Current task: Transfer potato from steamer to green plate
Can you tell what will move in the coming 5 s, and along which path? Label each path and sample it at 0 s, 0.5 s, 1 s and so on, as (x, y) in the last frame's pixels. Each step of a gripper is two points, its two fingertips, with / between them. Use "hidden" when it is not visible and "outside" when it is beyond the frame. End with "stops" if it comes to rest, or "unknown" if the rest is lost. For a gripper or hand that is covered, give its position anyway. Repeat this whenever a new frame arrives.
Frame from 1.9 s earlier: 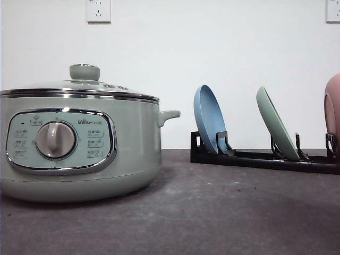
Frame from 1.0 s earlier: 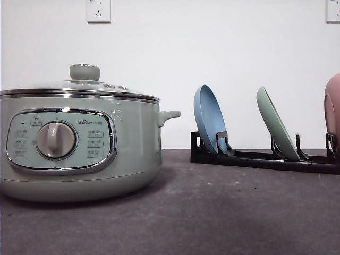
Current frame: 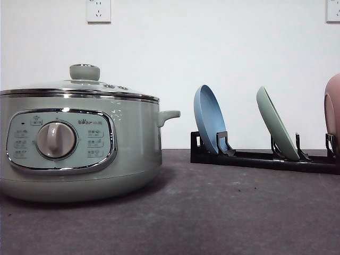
green plate: (278, 124) (278, 124) (278, 124) (278, 124) (278, 124) (277, 124) (277, 102) (275, 49) (275, 56) (275, 105) (271, 164)
robot's right gripper: outside outside outside (252, 44)/(269, 54) (247, 88)/(261, 94) (254, 96)/(256, 97) (253, 91)/(254, 91) (246, 22)/(247, 22) (245, 10)/(245, 10) (235, 89)/(235, 89) (231, 155)/(231, 155)

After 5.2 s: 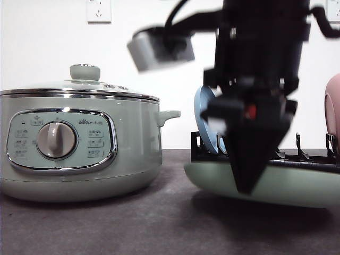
green plate: (270, 184) (268, 197) (267, 207) stops
glass steamer lid: (80, 87) (80, 87) (80, 87) (80, 87) (80, 87) (80, 87) (80, 87) (80, 87) (80, 87) (77, 84) (57, 67)
robot's left gripper: outside outside outside (7, 10)/outside (61, 8)/outside (96, 69)/(119, 59) (95, 91)/(119, 85) (101, 96)/(117, 92) (104, 95)/(109, 94) (106, 93)/(106, 93) (85, 66)/(85, 66)
robot's right gripper: (233, 185)/(233, 185) (219, 229)/(230, 213) (191, 159)/(206, 151) (185, 14)/(200, 26) (211, 9)/(225, 22) (212, 9)/(225, 22) (212, 10)/(226, 22) (212, 10)/(226, 23) (212, 10)/(225, 22) stops

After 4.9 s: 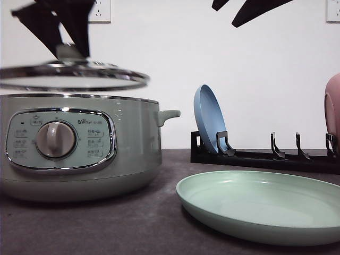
glass steamer lid: (68, 73) (11, 42) (1, 42) (0, 41) (0, 41) (0, 41) (0, 41) (0, 41) (0, 40) (0, 38) (0, 36)
brown potato: hidden hidden hidden hidden hidden hidden hidden hidden (98, 84) (178, 25) (232, 49)
robot's left gripper: (95, 75)/(95, 75) (35, 41)/(35, 41) outside outside outside outside outside outside outside outside outside
robot's right gripper: (210, 8)/(224, 20) (209, 7)/(222, 19) (204, 2)/(219, 16) outside/(156, 17) (73, 55)/(94, 67) (66, 109)/(89, 115) (65, 131)/(89, 136) (74, 141)/(83, 143) (80, 86)/(87, 88) outside (215, 32)/(221, 35)

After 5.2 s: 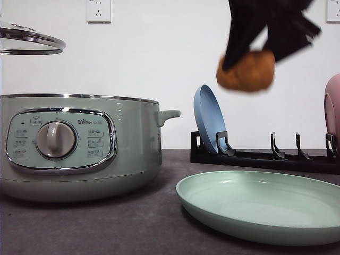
glass steamer lid: (0, 36) (1, 33) (11, 30) (34, 30) (60, 45) (75, 75) (78, 84) (78, 86) stops
brown potato: (246, 71) (259, 151) (274, 185) (270, 187) stops
robot's left gripper: (5, 36)/(5, 36) (19, 34)/(20, 34) (36, 32)/(36, 32) (61, 26)/(61, 26) (90, 47)/(90, 47) (102, 74)/(102, 74) (105, 88)/(105, 88) (104, 93)/(104, 93) (95, 97)/(115, 93) (93, 74)/(115, 68) (91, 3)/outside
robot's right gripper: (225, 68)/(231, 71) (243, 157)/(252, 159) (249, 178)/(264, 181) (237, 171)/(276, 180) (233, 75)/(268, 90) (247, 59)/(282, 74) (247, 60)/(282, 74) (248, 60)/(283, 74) (248, 60)/(283, 74) (245, 59)/(279, 74) (228, 56)/(260, 81)

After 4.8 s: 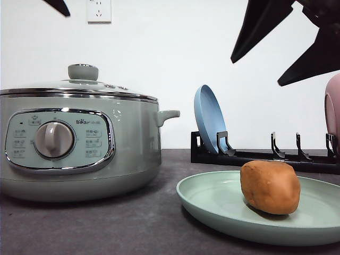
robot's left gripper: (92, 28)/(114, 13) outside outside outside outside outside outside outside outside stops
robot's right gripper: (234, 56)/(267, 75) (226, 55)/(257, 85) (247, 75)/(247, 75) (242, 70)/(242, 70) stops

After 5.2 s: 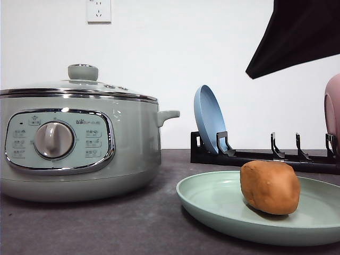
robot's right gripper: (243, 67)/(243, 67) outside outside outside outside outside stops

